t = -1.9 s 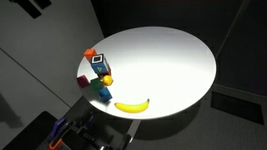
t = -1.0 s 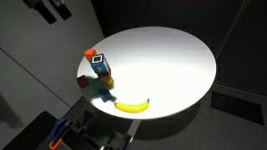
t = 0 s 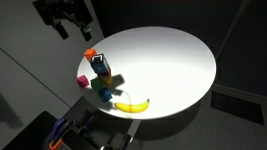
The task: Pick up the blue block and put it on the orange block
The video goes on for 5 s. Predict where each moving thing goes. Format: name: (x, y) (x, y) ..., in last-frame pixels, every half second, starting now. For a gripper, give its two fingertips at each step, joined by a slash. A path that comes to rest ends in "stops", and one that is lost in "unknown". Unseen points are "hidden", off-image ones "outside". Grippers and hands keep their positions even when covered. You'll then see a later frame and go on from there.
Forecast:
gripper: (88, 41)/(67, 39) (89, 41)/(67, 39) (92, 51)/(71, 49) (98, 65)/(77, 64) (101, 74)/(82, 74) (104, 85)/(86, 84) (107, 86)/(90, 88) (107, 86)/(90, 88) (109, 86)/(92, 89) (111, 86)/(95, 90) (113, 89)/(97, 94)

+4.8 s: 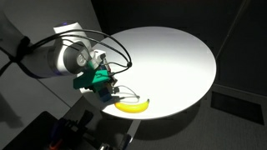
blue block: (105, 95) (106, 94) (108, 94) (109, 93) (110, 91) (111, 83) (114, 75) (114, 73) (114, 73) (114, 69) (112, 61)
gripper: (112, 88)/(96, 92) (114, 91)/(100, 95) (112, 93)/(103, 96) (115, 93)/(106, 96) (116, 91)/(106, 92) (117, 83)/(107, 83) (119, 75)/(110, 74) (119, 73)/(110, 73) (119, 73)/(110, 72) (119, 71)/(110, 70) (116, 59)/(107, 59)

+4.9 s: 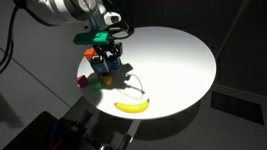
blue block: (114, 63) (107, 55) (99, 48) (94, 44) (90, 43) (87, 42) stops
gripper: (118, 63)/(109, 62) (109, 51)/(99, 52) (102, 44)/(93, 46) (99, 43)/(90, 45) (94, 42)/(86, 43) (91, 41)/(83, 43) stops

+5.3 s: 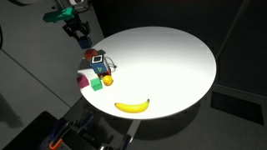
blue block: (85, 42) (86, 44) (86, 46) (86, 47) (85, 46) (85, 47) stops
gripper: (89, 41)/(81, 43) (89, 44)/(82, 44) (90, 46)/(82, 46) stops

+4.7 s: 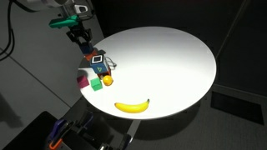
gripper: (90, 47)/(82, 48) (91, 45)/(80, 47) (91, 42)/(78, 43) (89, 36)/(76, 37) (86, 34)/(72, 36) (81, 34)/(68, 35) (77, 37)/(65, 38) (76, 35)/(64, 36) (74, 27)/(62, 29) (67, 21)/(53, 22) (56, 17)/(41, 18)

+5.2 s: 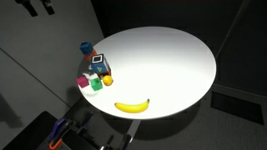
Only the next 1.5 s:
gripper: (52, 15)/(36, 17) (45, 9)/(31, 11) (42, 6)/(29, 8) (43, 7)/(30, 10)

